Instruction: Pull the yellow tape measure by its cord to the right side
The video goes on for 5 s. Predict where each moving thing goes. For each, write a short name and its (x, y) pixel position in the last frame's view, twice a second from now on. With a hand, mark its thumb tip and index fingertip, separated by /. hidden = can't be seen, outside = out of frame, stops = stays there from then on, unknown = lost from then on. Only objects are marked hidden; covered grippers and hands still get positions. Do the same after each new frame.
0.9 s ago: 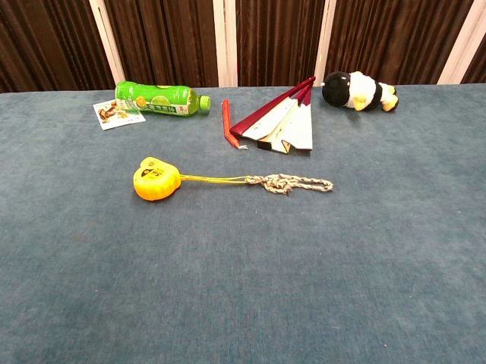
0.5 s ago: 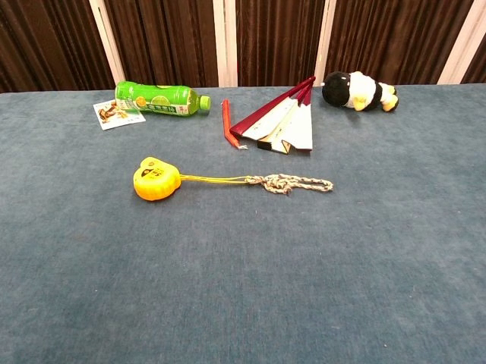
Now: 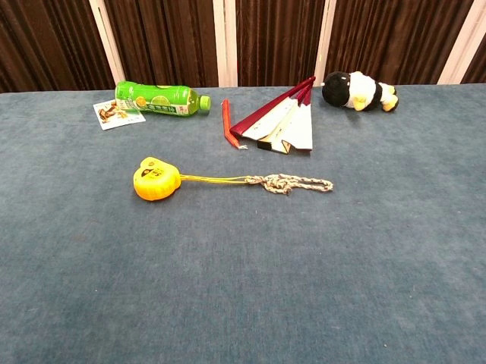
braided beige cord: (287, 183) (287, 183) (287, 183) (287, 183) (287, 183) (287, 183) (287, 183) (287, 183) (287, 183) (287, 183) (297, 179)
five-fingered robot hand: outside outside (391, 144)/(366, 104) (327, 171)/(316, 150) (327, 187)/(322, 171) (327, 191)/(326, 180) (324, 194)/(324, 184) (321, 193)/(321, 184) (321, 193)/(323, 185) (320, 192)/(323, 185) (337, 180)/(339, 174)

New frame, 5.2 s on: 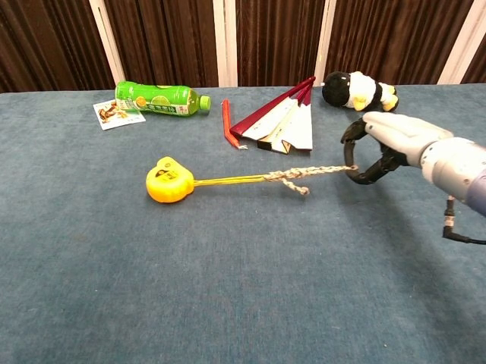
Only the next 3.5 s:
yellow tape measure: (169, 181) (216, 189) (308, 196) (388, 190) (435, 181) (453, 175) stops
braided beige cord: (303, 176) (350, 165) (430, 137) (471, 124) hidden hidden hidden hidden
five-fingered robot hand: (348, 173)/(350, 167) (396, 155)/(399, 151) (472, 113)/(475, 107) outside outside outside outside outside

